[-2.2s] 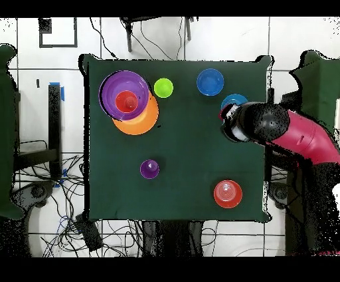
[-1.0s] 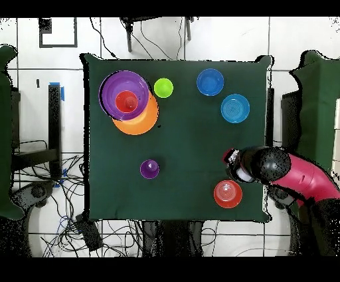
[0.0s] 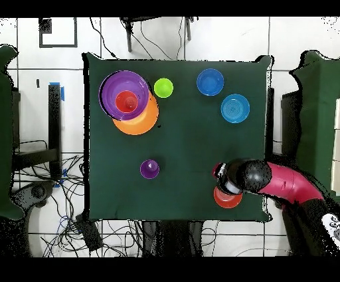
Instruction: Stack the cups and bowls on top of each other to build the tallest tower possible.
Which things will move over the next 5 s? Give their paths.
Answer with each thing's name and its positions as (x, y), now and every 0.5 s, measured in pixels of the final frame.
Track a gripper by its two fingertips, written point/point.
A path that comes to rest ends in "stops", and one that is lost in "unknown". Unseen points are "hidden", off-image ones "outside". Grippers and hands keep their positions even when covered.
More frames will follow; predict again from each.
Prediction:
gripper: (219, 173)/(228, 178) (214, 172)/(223, 177) (201, 174)/(209, 178) (196, 177)/(204, 181) (202, 175)/(211, 180) (217, 178)/(226, 183) (221, 184)/(230, 189) (216, 189)/(224, 194) (211, 192)/(219, 198) (211, 192)/(219, 198) (209, 192)/(216, 197)

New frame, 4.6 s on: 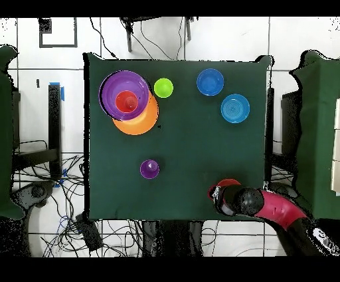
red bowl: (228, 193) (225, 196) hidden hidden (220, 202) (223, 195) (228, 190) (232, 185) (234, 174) (227, 160) (209, 146)
gripper: (211, 192)/(219, 198) (207, 191)/(215, 196) (204, 189)/(212, 193) (204, 188)/(212, 192) (207, 184)/(215, 188) (212, 181)/(218, 184) (216, 182)/(216, 182) (222, 178)/(222, 178) (226, 168)/(226, 168) (220, 153)/(220, 153) (200, 139)/(200, 139)

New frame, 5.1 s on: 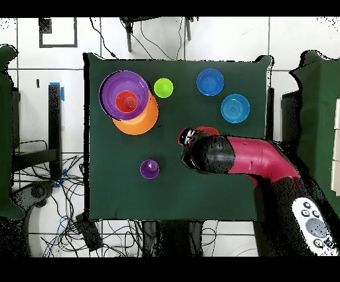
red bowl: (205, 143) hidden hidden hidden (133, 98) (140, 103) (130, 104) (128, 108) (137, 109) (146, 104) (140, 96)
gripper: (197, 137)/(197, 137) (177, 125)/(177, 125) (145, 102)/(145, 102) (116, 88)/(116, 88) (116, 85)/(116, 85) (126, 94)/(126, 94) (120, 107)/(120, 107) (109, 110)/(109, 110) (121, 108)/(121, 108) (131, 103)/(131, 103) (125, 91)/(125, 91)

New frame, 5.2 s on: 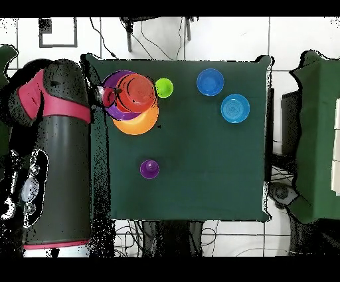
red bowl: (136, 94) (132, 96) (129, 99) (125, 100) (120, 101) (116, 102) (115, 99) (116, 99) (115, 97) stops
gripper: (119, 89)/(119, 89) (116, 92)/(116, 92) (116, 97)/(116, 97) (110, 98)/(110, 98) (103, 97)/(103, 97) (98, 94)/(98, 94) (98, 91)/(98, 91) (99, 90)/(99, 90) (99, 88)/(99, 88) (96, 86)/(96, 86) (96, 86)/(96, 86)

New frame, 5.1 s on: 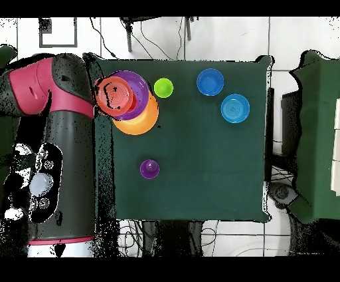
red bowl: (115, 96) (120, 96) (123, 96) (124, 96) (127, 99) (131, 101) stops
gripper: (97, 86)/(97, 86) (101, 86)/(101, 86) (105, 85)/(105, 85) (107, 86)/(107, 86) (112, 90)/(112, 90) (115, 93)/(115, 93) stops

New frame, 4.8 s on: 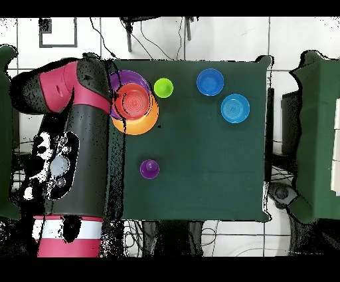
red bowl: (132, 101) (131, 101) (129, 99) (128, 98) (127, 97) (126, 94) (124, 92) (124, 93) (125, 97) (126, 101) (126, 103)
gripper: (117, 93)/(117, 93) (116, 91)/(116, 91) (115, 90)/(115, 90) (114, 89)/(114, 89) (113, 88)/(113, 88) (110, 84)/(110, 84) (107, 82)/(107, 82) (108, 82)/(108, 82) (109, 87)/(109, 87) (110, 90)/(110, 90) (112, 93)/(112, 93)

